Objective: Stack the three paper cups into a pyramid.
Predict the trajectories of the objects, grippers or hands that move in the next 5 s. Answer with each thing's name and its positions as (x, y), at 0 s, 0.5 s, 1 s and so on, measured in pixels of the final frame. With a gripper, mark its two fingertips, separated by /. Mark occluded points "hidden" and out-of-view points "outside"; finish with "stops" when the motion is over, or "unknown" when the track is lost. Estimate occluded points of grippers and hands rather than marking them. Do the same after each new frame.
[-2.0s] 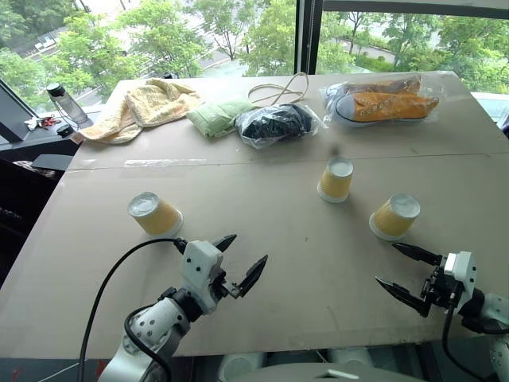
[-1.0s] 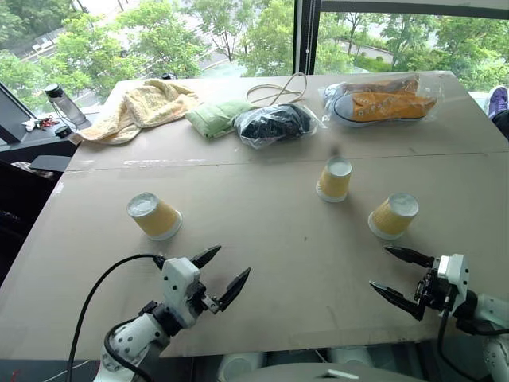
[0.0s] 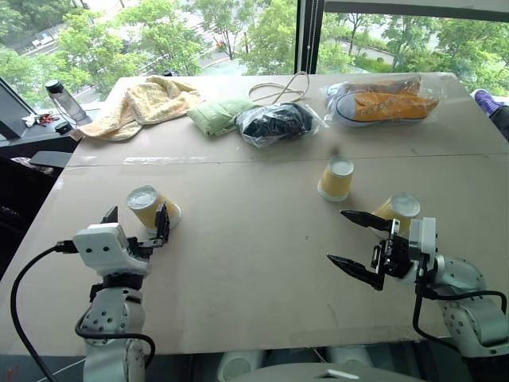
yellow paper cup: (155, 215) (151, 208) (188, 203) (232, 199) (275, 212) (282, 216) stops
left gripper: (116, 206)/(164, 202) (120, 197)/(163, 193) (164, 190)/(199, 192) (216, 182)/(243, 191) (267, 189)/(288, 212) (276, 189)/(295, 221) (271, 186)/(285, 228) (282, 182)/(294, 227) stops
right gripper: (327, 255)/(340, 211) (323, 255)/(336, 213) (325, 253)/(340, 211) (328, 250)/(344, 208) (338, 250)/(357, 212) (342, 249)/(362, 213) (387, 201)/(425, 180) (384, 208)/(419, 192) (379, 202)/(416, 191) (372, 197)/(410, 193) (378, 195)/(410, 195)

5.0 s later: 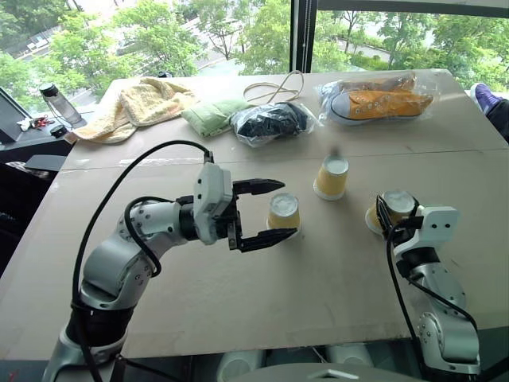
yellow paper cup: (390, 213) (375, 204) (324, 217) (319, 216) stops
yellow paper cup: (332, 179) (332, 179) (332, 179) (332, 179) (332, 179) (332, 179) (332, 179) (325, 175) (327, 151) (319, 164) (312, 177)
left gripper: (285, 185)/(297, 229) (283, 187)/(296, 231) (242, 213)/(260, 248) (243, 210)/(262, 248) (246, 205)/(264, 244) (250, 174)/(270, 214) (247, 170)/(266, 208) (247, 169)/(266, 208) (237, 180)/(253, 219) stops
right gripper: (378, 195)/(410, 195) (361, 189)/(391, 182) (309, 212)/(340, 194) (303, 211)/(331, 192) (316, 200)/(342, 169) (334, 168)/(359, 146) (319, 174)/(339, 150) (317, 173)/(338, 154) (318, 152)/(345, 123) (309, 169)/(331, 133) (300, 186)/(318, 146)

